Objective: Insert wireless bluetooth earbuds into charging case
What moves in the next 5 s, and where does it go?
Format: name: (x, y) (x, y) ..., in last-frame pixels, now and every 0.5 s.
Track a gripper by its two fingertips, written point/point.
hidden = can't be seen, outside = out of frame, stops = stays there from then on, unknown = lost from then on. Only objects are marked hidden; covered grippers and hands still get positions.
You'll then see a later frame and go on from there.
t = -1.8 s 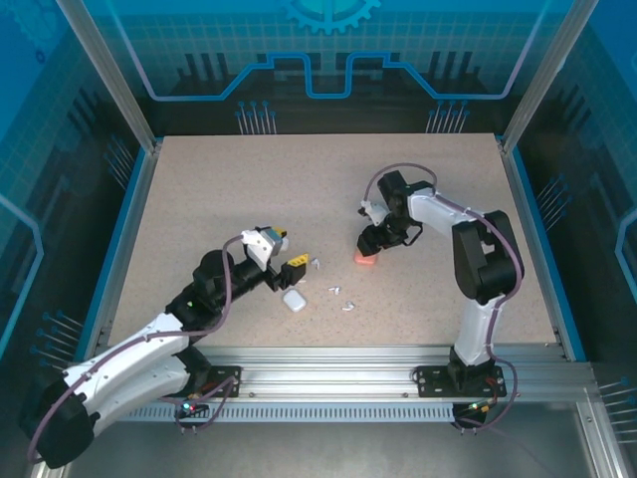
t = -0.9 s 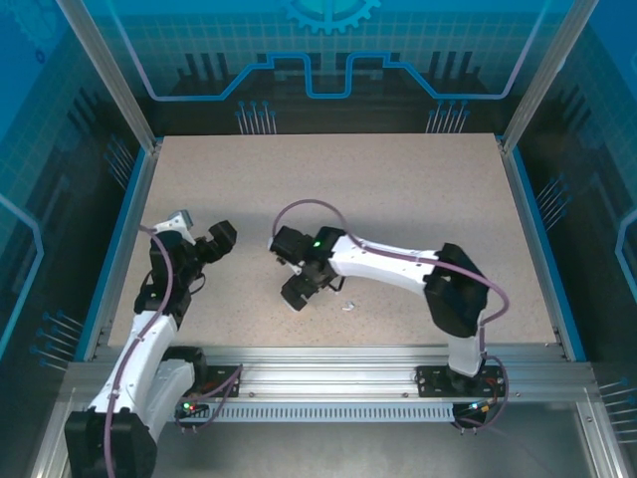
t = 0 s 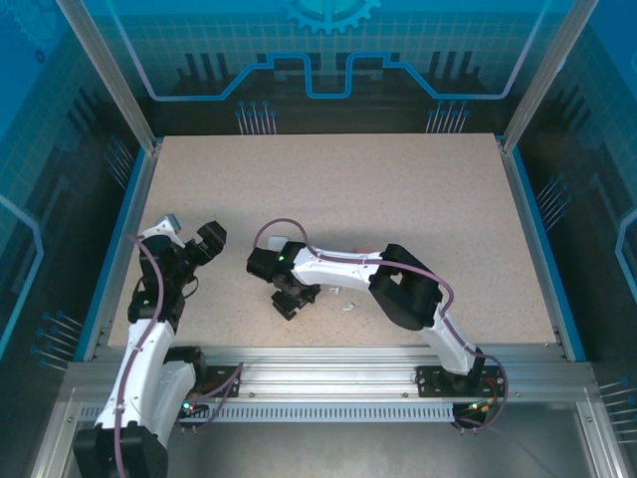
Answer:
white charging case: hidden hidden hidden (339, 262) hidden hidden hidden hidden (335, 231) (329, 236) (325, 241)
robot's left gripper: (191, 244)/(217, 228) (191, 244)/(216, 227) (210, 244)/(230, 230) (265, 242)/(278, 236) (309, 245)/(319, 245) (330, 253)/(338, 254) (343, 255)/(349, 255) (344, 253)/(347, 253) (340, 237)/(342, 239) (325, 239)/(327, 244) (324, 241)/(327, 248)
robot's right gripper: (291, 312)/(306, 299) (291, 311)/(304, 300) (310, 300)/(320, 289) (345, 268)/(354, 256) (346, 263)/(352, 248) (344, 262)/(351, 247) (343, 260)/(350, 246) (343, 259)/(351, 243) (348, 256)/(371, 221) (349, 254)/(371, 221) (335, 245)/(350, 213)

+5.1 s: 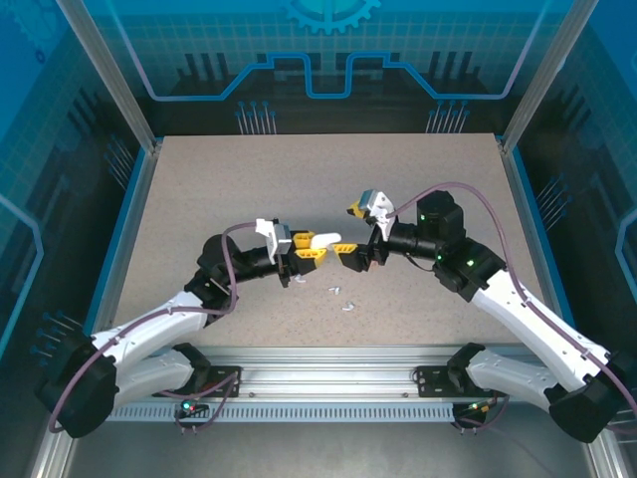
white charging case: (324, 241) (323, 241) (323, 239) (321, 238) (313, 246) (304, 252) stops
robot's left gripper: (324, 240)/(326, 247) (323, 240)/(325, 247) (323, 240)/(325, 247) (322, 241)/(324, 248) (310, 250)/(313, 257) (301, 256)/(303, 263) stops
robot's right gripper: (334, 245)/(348, 213) (331, 243)/(346, 212) (331, 232)/(349, 201) (335, 230)/(356, 199) (360, 238)/(387, 223) (350, 299)/(376, 297) (335, 307)/(359, 306) (331, 307)/(354, 307) (318, 304)/(341, 303) (319, 304)/(342, 301) (317, 301)/(341, 297)

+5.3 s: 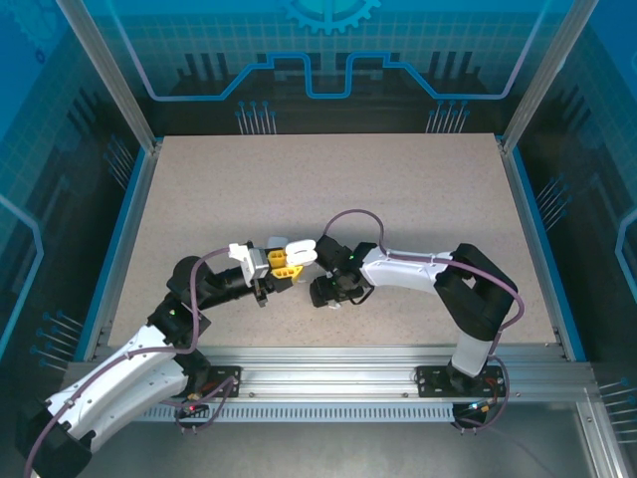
robot's right gripper: (319, 299)/(341, 295) (328, 290)/(342, 288) (329, 289)/(341, 287) (331, 291)/(341, 290) (330, 290)/(338, 289) (328, 289)/(334, 288) (336, 292)/(342, 290) (356, 295)/(362, 293) (355, 295)/(364, 293) (351, 294)/(359, 291) (358, 290)/(363, 288)

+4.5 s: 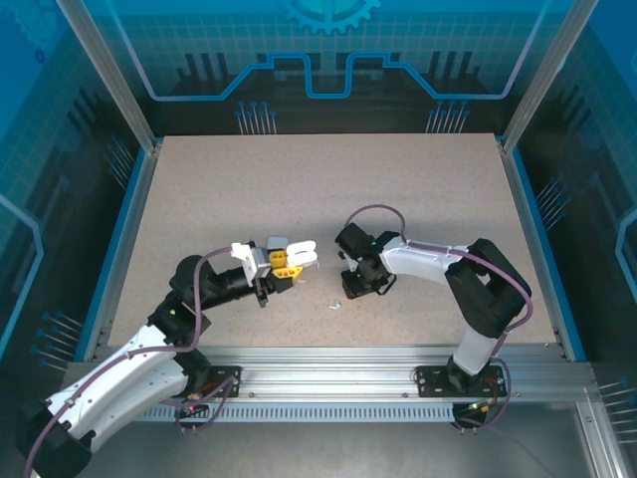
white charging case: (302, 253) (306, 252) (312, 251) (322, 248) (324, 248) hidden hidden (324, 247) (325, 244) (326, 241) (326, 239)
white earbud: hidden hidden hidden (344, 236) (323, 240) hidden hidden hidden (320, 239) stops
robot's left gripper: (298, 258)/(301, 265) (299, 258)/(302, 265) (309, 255)/(312, 261) (321, 254)/(323, 260) (323, 251)/(326, 258) (323, 251)/(326, 258) (323, 251)/(326, 258) (323, 252)/(326, 259) (324, 248)/(326, 254) (324, 245)/(327, 251) (324, 242)/(327, 249)
robot's right gripper: (351, 294)/(359, 291) (358, 290)/(363, 288) (367, 257)/(372, 254) (354, 239)/(359, 234) (332, 245)/(336, 239) (325, 244)/(329, 237) (321, 247)/(325, 240) (320, 252)/(327, 238) (322, 250)/(331, 235) (342, 221)/(359, 204) (329, 238)/(345, 231)

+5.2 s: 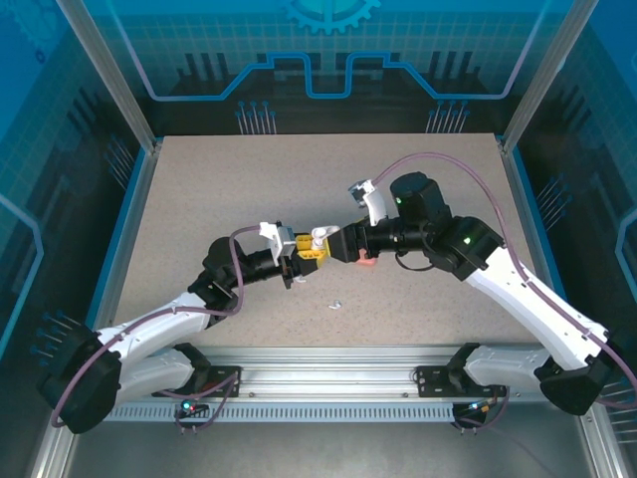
white charging case: (325, 238) (325, 238) (325, 238) (325, 238) (325, 238) (315, 238) (300, 237) stops
white earbud: (320, 234) (320, 234) (320, 234) (320, 234) (320, 234) (309, 240) (295, 242) stops
robot's left gripper: (324, 242)/(327, 248) (325, 242)/(327, 249) (325, 242)/(327, 249) (325, 242)/(327, 249) (325, 242)/(328, 249) (318, 242)/(321, 249) (295, 240)/(299, 247) stops
robot's right gripper: (324, 243)/(341, 236) (318, 245)/(334, 238) (316, 246)/(332, 239) (315, 248)/(331, 240) (312, 255)/(328, 246) (341, 244)/(361, 232) (352, 283)/(372, 278) (335, 306)/(352, 303) (329, 301)/(342, 300) (333, 306)/(344, 305) (334, 306)/(344, 306)

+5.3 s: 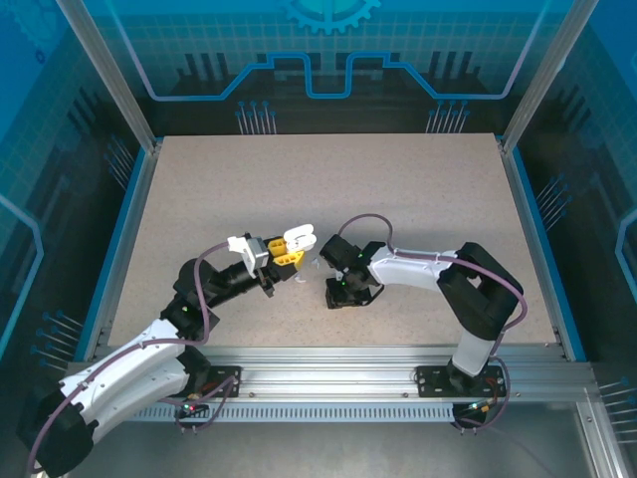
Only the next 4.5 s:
white charging case: (300, 238) (304, 243) (309, 247) (315, 251) (321, 253) hidden hidden hidden hidden hidden
robot's left gripper: (298, 242)/(302, 249) (298, 243)/(302, 250) (305, 250)/(308, 256) (316, 260)/(319, 266) (322, 260)/(324, 266) stops
robot's right gripper: (333, 306)/(341, 305) (332, 301)/(338, 300) (353, 284)/(358, 281) (366, 255)/(370, 249) (352, 251)/(354, 243) (342, 256)/(344, 248) (340, 253)/(341, 246) (338, 256)/(339, 248) (333, 260)/(335, 252) (329, 264)/(334, 242)

